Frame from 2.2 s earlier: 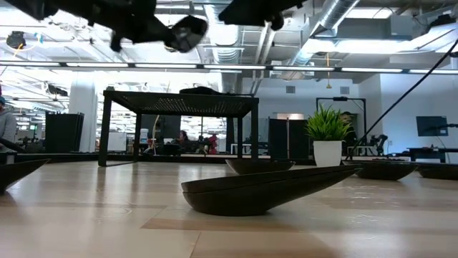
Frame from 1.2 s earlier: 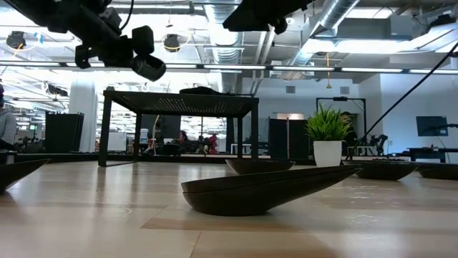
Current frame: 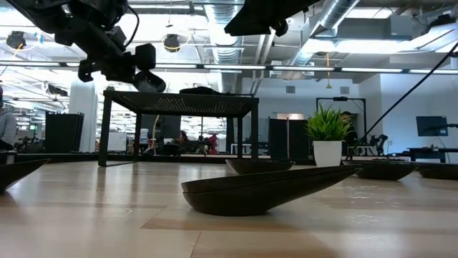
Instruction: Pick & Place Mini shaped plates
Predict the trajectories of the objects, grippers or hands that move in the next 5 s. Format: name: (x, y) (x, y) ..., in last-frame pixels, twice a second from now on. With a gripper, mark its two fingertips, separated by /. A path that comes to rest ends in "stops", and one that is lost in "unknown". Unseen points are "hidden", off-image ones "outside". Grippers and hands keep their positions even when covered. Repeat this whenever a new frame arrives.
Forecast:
black teardrop-shaped mini plate: (150, 83) (147, 92) hidden hidden hidden hidden hidden hidden hidden hidden hidden
black teardrop-shaped mini plate: (259, 168) (259, 168) (259, 168) (259, 168) (259, 168) (259, 168) (257, 168) (250, 167) (246, 168) (240, 168) (233, 168)
robot's left gripper: (136, 82)/(137, 82) (135, 85)/(140, 83) (157, 53)/(160, 49) (165, 33)/(160, 25) (216, 77)/(211, 73) (250, 128)/(246, 129) (249, 149)/(245, 151) (234, 162)/(229, 165) (241, 150)/(235, 152) (225, 166)/(217, 169) (227, 163)/(226, 163)
robot's right gripper: (225, 30)/(229, 32) (225, 30)/(229, 32) (227, 36)/(231, 39) (243, 66)/(246, 70) (272, 94)/(275, 98) (288, 146)/(293, 147) (271, 173)/(276, 174) (264, 172)/(269, 172) (261, 170)/(266, 171) (257, 168)/(262, 169) (251, 164)/(255, 167)

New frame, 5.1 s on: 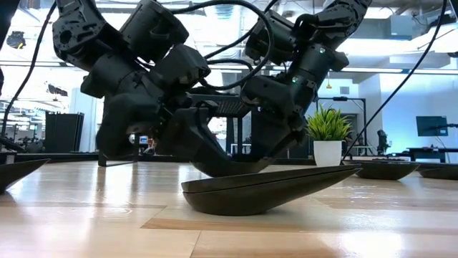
black teardrop-shaped mini plate: (232, 168) (196, 107) (149, 31) (138, 59) (142, 83) (140, 81) (141, 85) (142, 89) (148, 90) stops
robot's left gripper: (225, 163)/(225, 163) (168, 92)/(167, 92) (139, 11)/(139, 11) (139, 58)/(139, 58) (141, 80)/(141, 81) (148, 73)/(148, 73) (152, 75)/(153, 75) (153, 85)/(155, 85) (163, 70)/(166, 69) (158, 72)/(160, 71) (152, 91)/(155, 92)
robot's right gripper: (251, 164)/(255, 167) (249, 163)/(254, 166) (244, 160)/(248, 163) (234, 153)/(238, 156) (234, 153)/(238, 156) (234, 153)/(238, 156) (234, 153)/(238, 156) (234, 153)/(238, 156) (234, 153)/(238, 156) (233, 152)/(237, 156) (231, 150)/(235, 154)

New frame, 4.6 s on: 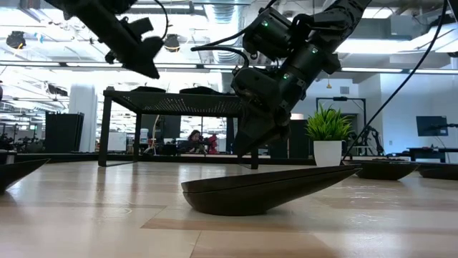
black teardrop-shaped mini plate: (381, 170) (381, 170) (381, 170) (381, 170) (381, 170) (381, 170) (381, 170) (381, 170) (339, 151) (258, 112) (229, 102)
robot's left gripper: (155, 77)/(158, 78) (154, 91)/(157, 91) (147, 86)/(150, 87) (150, 96)/(153, 97) (161, 66)/(164, 65) (176, 37)/(174, 33) (190, 39)/(188, 35) (190, 38)/(188, 34) (189, 35)/(186, 30) (188, 48)/(179, 43) (205, 87)/(193, 83)
robot's right gripper: (233, 152)/(237, 155) (231, 150)/(235, 154) (231, 150)/(235, 154) (231, 150)/(235, 154) (229, 147)/(233, 150) (319, 151)/(322, 153) (381, 157)/(380, 154) (392, 174)/(391, 171) (364, 152)/(363, 152) (263, 96)/(262, 96) (250, 101)/(250, 101)

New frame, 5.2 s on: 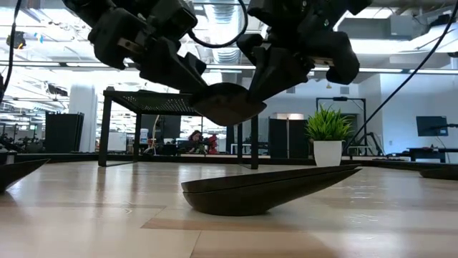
black teardrop-shaped mini plate: (228, 104) (223, 105) (221, 102) (223, 67) (192, 43) (153, 71) (153, 83) (150, 91) stops
robot's left gripper: (208, 92)/(201, 90) (207, 92)/(206, 92) (207, 92)/(207, 92) (221, 59)/(221, 59) (189, 18)/(189, 18) (159, 63)/(159, 63) (161, 75)/(162, 75) (162, 74)/(166, 74) (182, 55)/(183, 51) (175, 43)/(172, 38) (176, 42)/(172, 37)
robot's right gripper: (249, 103)/(248, 103) (245, 99)/(243, 98) (235, 79)/(229, 76) (280, 28)/(277, 26) (291, 49)/(293, 48) (290, 47)/(291, 46) (289, 47)/(291, 46) (288, 43)/(290, 43) (283, 38)/(286, 40) (242, 22)/(243, 26) (236, 78)/(235, 82)

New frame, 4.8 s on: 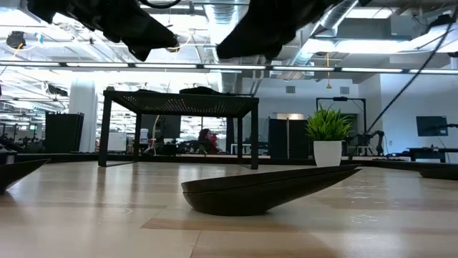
black teardrop-shaped mini plate: (262, 193) (262, 193) (262, 193) (256, 193) (234, 195) (225, 199) (228, 199) (230, 198) (232, 192) (226, 172) (238, 122)
black teardrop-shaped mini plate: (263, 186) (263, 186) (263, 186) (257, 185) (234, 187) (225, 191) (228, 191) (230, 190) (233, 186) (226, 165) (238, 117)
robot's left gripper: (176, 42)/(172, 37) (178, 38)/(174, 32) (180, 31)/(177, 26) (175, 44)/(172, 39) (177, 41)/(173, 36) stops
robot's right gripper: (219, 50)/(219, 55) (305, 88)/(304, 89) (240, 43)/(238, 59) (261, 116)/(253, 133) (273, 197)/(265, 197) (258, 137)/(241, 140) (291, 172)/(256, 169) (283, 190)/(257, 183) (270, 214)/(252, 204) (253, 184)/(250, 183) (264, 127)/(263, 127)

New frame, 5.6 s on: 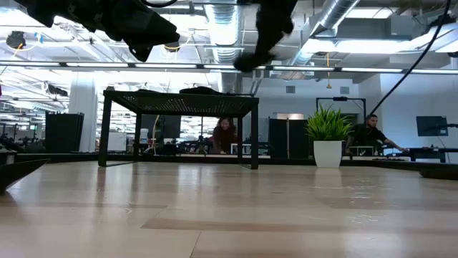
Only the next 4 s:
black teardrop-shaped mini plate: (253, 62) (277, 145) (282, 162) stops
black teardrop-shaped mini plate: (253, 60) (311, 144) (350, 163) stops
robot's left gripper: (178, 36)/(175, 31) (178, 37)/(175, 31) (178, 37)/(175, 31) (179, 37)/(176, 31) (183, 43)/(181, 37) (187, 54)/(186, 50) (186, 56)/(186, 54) (151, 0)/outside (141, 7)/(141, 7)
robot's right gripper: (255, 62)/(255, 62) (252, 84)/(253, 84) (261, 71)/(261, 71) (299, 47)/(299, 47) (299, 105)/(299, 105) (298, 112)/(298, 112) (300, 107)/(299, 107) (322, 54)/(322, 54) (316, 60)/(316, 60)

